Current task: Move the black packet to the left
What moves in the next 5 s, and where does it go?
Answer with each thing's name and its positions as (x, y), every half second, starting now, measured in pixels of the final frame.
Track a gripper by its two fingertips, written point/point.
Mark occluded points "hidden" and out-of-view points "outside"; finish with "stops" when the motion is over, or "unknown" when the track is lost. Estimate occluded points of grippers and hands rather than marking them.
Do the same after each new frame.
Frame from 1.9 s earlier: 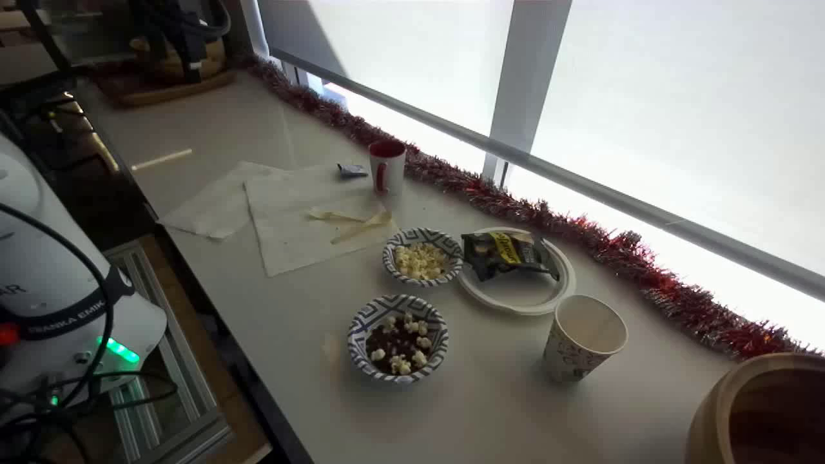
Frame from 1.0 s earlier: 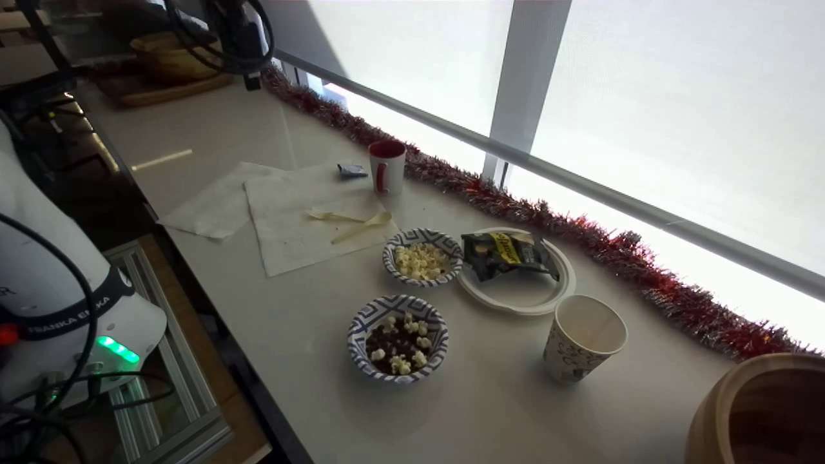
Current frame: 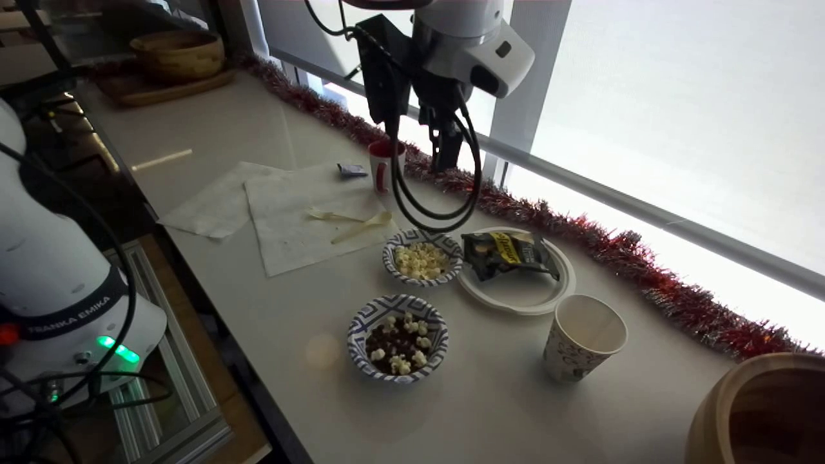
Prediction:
gripper: (434, 171)/(424, 128) (498, 223)/(484, 180) (512, 241)/(502, 199) (507, 256)/(498, 216) (517, 270)/(507, 230) (512, 263)/(504, 232) (506, 258)/(503, 245) (505, 252)/(504, 251) (511, 246)/(505, 228) (503, 234)/(497, 214) (501, 243)/(498, 228)

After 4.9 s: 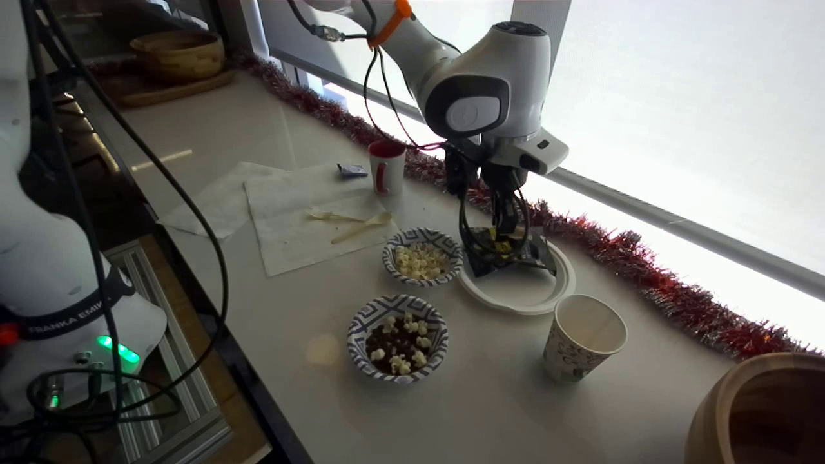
black snack packet: (507, 253) (505, 253) (479, 226) (450, 198) (399, 180) (351, 169) (314, 161) (303, 155) (293, 148) (284, 148) (276, 154)
gripper: (501, 241)/(497, 226) (500, 240)/(500, 239) (502, 220)/(501, 219) (461, 178)/(461, 177) (402, 161)/(401, 160) (350, 152)/(349, 152) (306, 148)/(306, 147) (290, 137)/(290, 137) (291, 137)/(291, 137) (266, 129)/(266, 129) (254, 130)/(254, 130)

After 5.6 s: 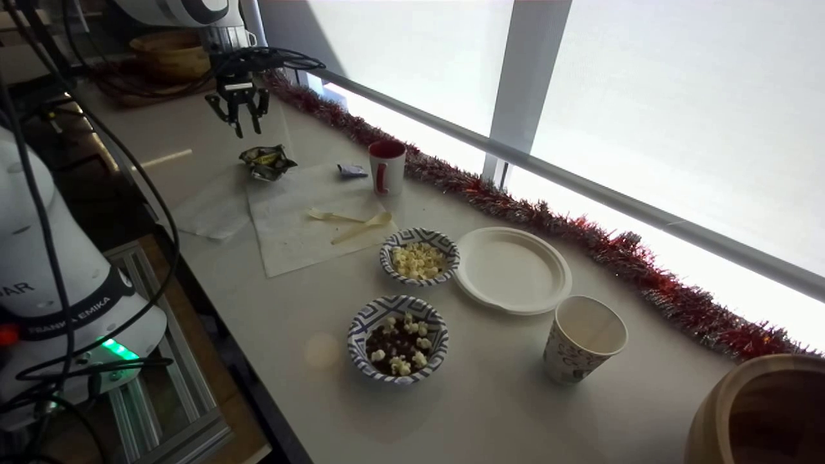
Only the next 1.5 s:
gripper: (258, 133)/(242, 136) (284, 84)/(246, 92) (314, 78)/(265, 84) (321, 116)/(267, 108)

